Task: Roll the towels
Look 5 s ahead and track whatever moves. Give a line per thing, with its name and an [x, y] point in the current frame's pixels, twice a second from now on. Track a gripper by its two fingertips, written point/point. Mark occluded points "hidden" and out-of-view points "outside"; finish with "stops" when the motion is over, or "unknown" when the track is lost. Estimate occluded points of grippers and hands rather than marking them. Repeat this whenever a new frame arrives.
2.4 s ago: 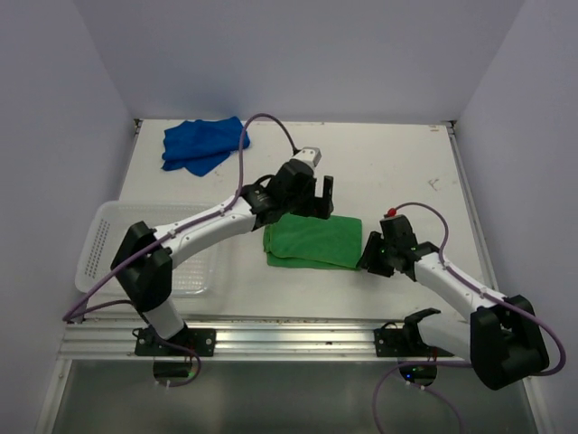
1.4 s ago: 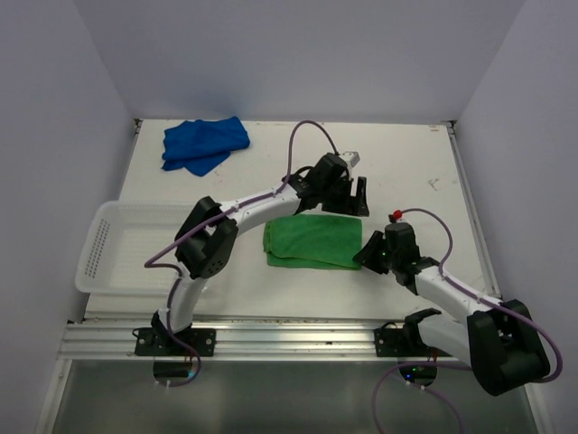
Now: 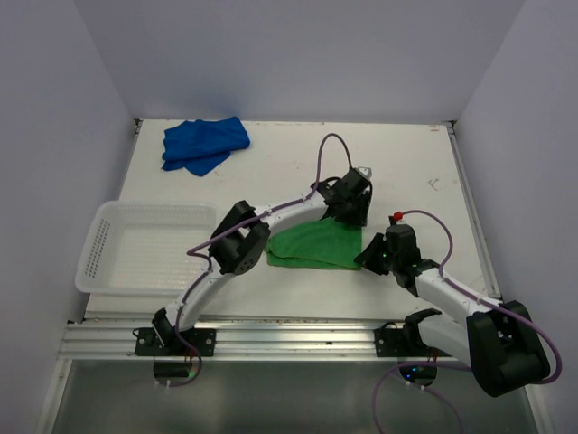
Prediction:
robot's left gripper: [353, 223]/[366, 225] [353, 224]/[359, 225] [352, 222]/[357, 223] [352, 220]/[352, 220] [348, 215]/[348, 215] [345, 216]/[345, 216] [343, 216]/[343, 216] [339, 217]/[339, 217] [337, 218]/[337, 218] stops
robot's right gripper: [355, 259]/[358, 261] [355, 259]/[357, 260] [356, 261]/[357, 261] [356, 257]/[357, 258] [355, 256]/[356, 256] [355, 256]/[356, 256] [348, 258]/[349, 258] [343, 258]/[344, 257] [341, 258]/[342, 258] [336, 256]/[348, 255] [349, 247]/[359, 251]

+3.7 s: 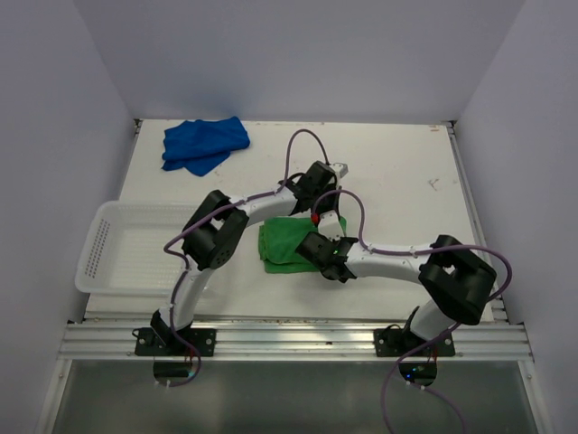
robot's left gripper: [338, 218]/[338, 218] [337, 217]/[337, 217] [335, 214]/[335, 214] [335, 214]/[335, 214] [334, 214]/[334, 214] [334, 214]/[334, 214] [332, 214]/[334, 214] [329, 207]/[336, 209] [326, 199]/[334, 201] [323, 196]/[332, 198] [319, 199]/[327, 201]
robot's right gripper: [343, 258]/[343, 258] [338, 259]/[344, 258] [345, 250]/[358, 252] [346, 244]/[355, 250] [341, 243]/[350, 249] [344, 250]/[346, 251] [343, 251]/[345, 251] [349, 247]/[351, 247] [346, 250]/[348, 249] [343, 248]/[345, 248] [335, 249]/[337, 248]

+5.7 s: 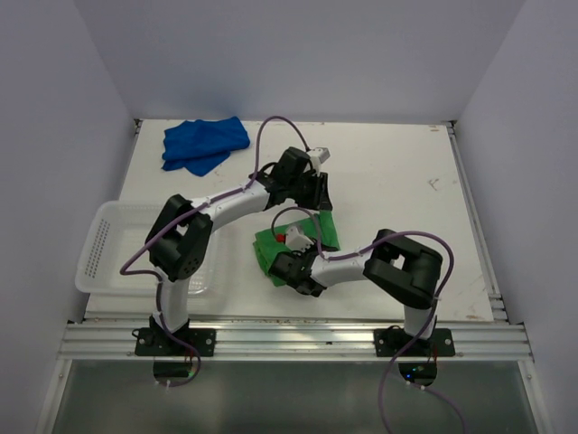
green towel: [295, 249] [295, 249] [295, 249] [295, 249] [295, 249] [294, 250] [292, 258] [293, 260] stops
robot's left gripper: [324, 207]/[332, 208] [326, 221]/[334, 223] [325, 219]/[337, 223] [323, 220]/[337, 225] [327, 222]/[328, 223] [327, 224]/[327, 224] [323, 228]/[323, 228] [322, 228]/[322, 228] [321, 233]/[321, 233] stops
robot's right gripper: [333, 249]/[334, 248] [332, 249]/[334, 248] [332, 249]/[334, 248] [332, 249]/[334, 248] [332, 249]/[333, 248] [331, 252]/[333, 251] [327, 259]/[338, 254] [327, 260]/[342, 255] [339, 241]/[344, 242] [325, 252]/[334, 254] [327, 258]/[336, 259]

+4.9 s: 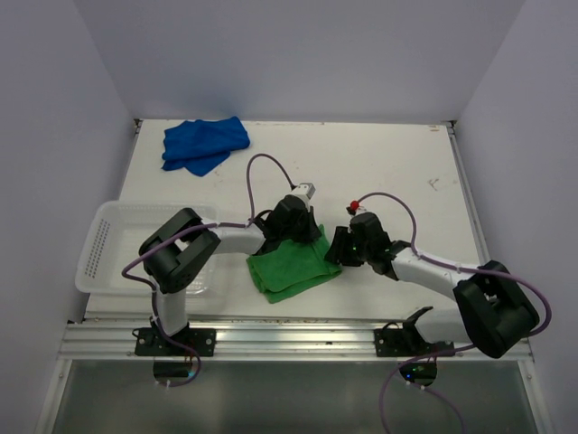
green towel: [294, 264] [294, 264] [294, 264] [292, 265] [289, 265] [287, 265] [287, 266] [289, 270] [293, 276] [296, 282] [298, 283]
robot's left gripper: [320, 233]/[320, 233] [320, 233]/[320, 233] [314, 220]/[318, 220] [314, 212]/[318, 212] [316, 215]/[320, 215] [315, 225]/[319, 225] [319, 227]/[322, 228] [321, 239]/[324, 239] [320, 240]/[323, 240] stops
robot's right gripper: [326, 257]/[335, 258] [329, 258]/[332, 258] [330, 260]/[333, 259] [328, 258]/[331, 257] [324, 259]/[326, 258] [321, 258]/[323, 256] [321, 258]/[322, 256] [321, 258]/[323, 256] [326, 260]/[328, 258] [330, 267]/[336, 262] [324, 254]/[336, 250]

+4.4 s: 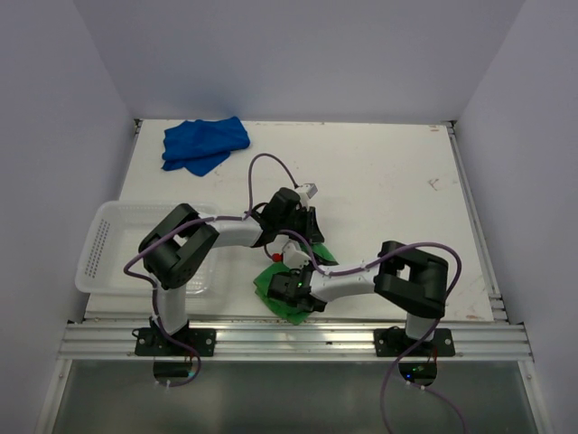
green towel: [296, 282] [298, 283] [300, 284] [301, 285] [300, 285] [299, 284] [299, 281] [294, 272] [288, 256] [300, 257] [297, 262]
robot's left gripper: [319, 239]/[323, 239] [316, 240]/[320, 240] [316, 241]/[319, 241] [316, 240]/[319, 241] [316, 241]/[319, 241] [311, 236]/[316, 237] [303, 227]/[307, 227] [286, 230]/[292, 231] [275, 225]/[280, 225] [276, 227]/[281, 227] [283, 225]/[288, 225]
robot's right gripper: [330, 267]/[335, 262] [330, 264]/[340, 258] [321, 251]/[335, 248] [329, 248]/[340, 249] [328, 261]/[332, 261] [331, 259]/[332, 259] [330, 258]/[331, 258] [323, 245]/[323, 245] [313, 229]/[314, 229] [335, 243]/[336, 243] [334, 248]/[335, 248]

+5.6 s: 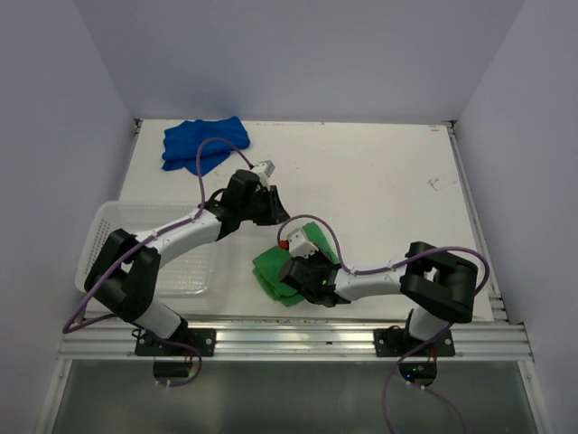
robot's left gripper: [284, 218]/[289, 218] [287, 212]/[291, 212] [292, 213]/[296, 213] [306, 229]/[310, 230] [307, 237]/[310, 238] [307, 240]/[310, 240] stops
robot's right gripper: [326, 253]/[326, 253] [319, 257]/[319, 257] [316, 259]/[316, 259] [315, 260]/[316, 259] [315, 260]/[316, 259] [317, 262]/[319, 260] [314, 263]/[323, 257] [325, 249]/[340, 248] [315, 254]/[329, 255] [318, 259]/[331, 258] [319, 262]/[323, 262]

